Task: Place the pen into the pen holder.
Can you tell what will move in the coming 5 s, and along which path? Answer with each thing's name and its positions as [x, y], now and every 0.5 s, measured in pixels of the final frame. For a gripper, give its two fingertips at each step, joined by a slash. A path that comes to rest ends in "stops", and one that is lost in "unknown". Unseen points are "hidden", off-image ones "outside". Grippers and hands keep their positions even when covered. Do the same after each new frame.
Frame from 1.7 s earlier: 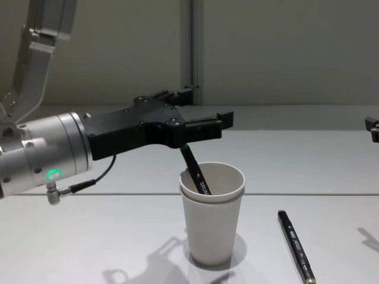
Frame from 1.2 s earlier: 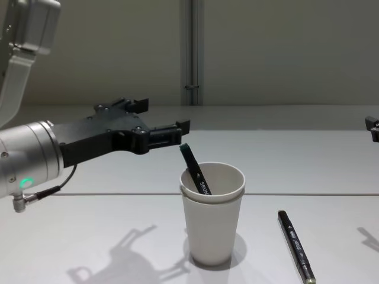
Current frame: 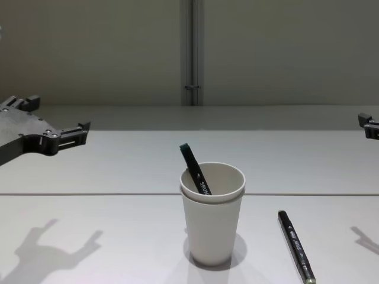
right gripper: [361, 120]/[378, 101] [362, 120]/[378, 101] [365, 126]/[378, 108] [373, 140]/[378, 124] [368, 153]/[378, 137] [355, 165]/[378, 149] [342, 177]/[378, 162] [330, 192]/[374, 177] [319, 209]/[364, 194] [307, 225]/[355, 211] [297, 240]/[348, 225]

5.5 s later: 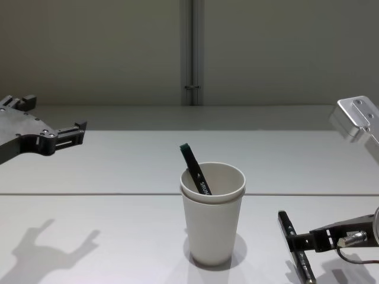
right gripper: [290, 243]/[340, 229] [284, 246]/[335, 232] [279, 249]/[330, 235] [274, 251]/[326, 238] [271, 253]/[323, 240] [270, 254]/[322, 240] [271, 253]/[322, 240] [273, 253]/[322, 240] [279, 251]/[320, 241] [291, 249]/[306, 244] [294, 243]/[305, 238]

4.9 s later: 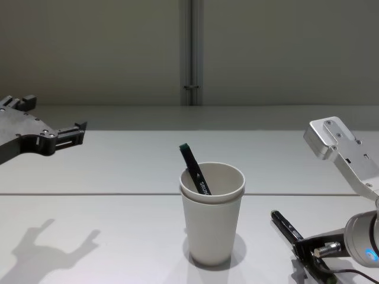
black marker pen with light green ends: [303, 247] [297, 223] [276, 189] [254, 154] [233, 120] [216, 124] [209, 129] [209, 134] [206, 167] [203, 189] [202, 190]
right gripper: [296, 248]/[306, 243] [290, 224]/[302, 218] [270, 191]/[282, 185] [250, 157]/[262, 151] [229, 124]/[242, 118] [211, 127]/[224, 120] [204, 131]/[217, 124] [203, 136]/[216, 129] [198, 139]/[218, 129] [209, 137]/[239, 124] [231, 131]/[269, 118]

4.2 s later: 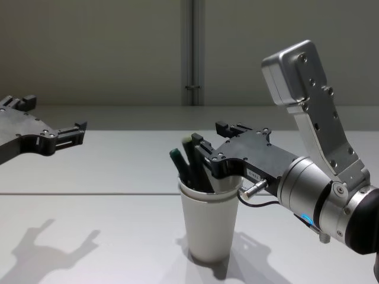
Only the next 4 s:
right gripper: [195, 140]/[220, 128] [218, 135]/[251, 122] [240, 129]/[281, 116] [263, 123]/[312, 110] [276, 122]/[325, 108] [302, 121]/[351, 103] [330, 121]/[372, 102] [356, 122]/[378, 103] [368, 122]/[378, 104]

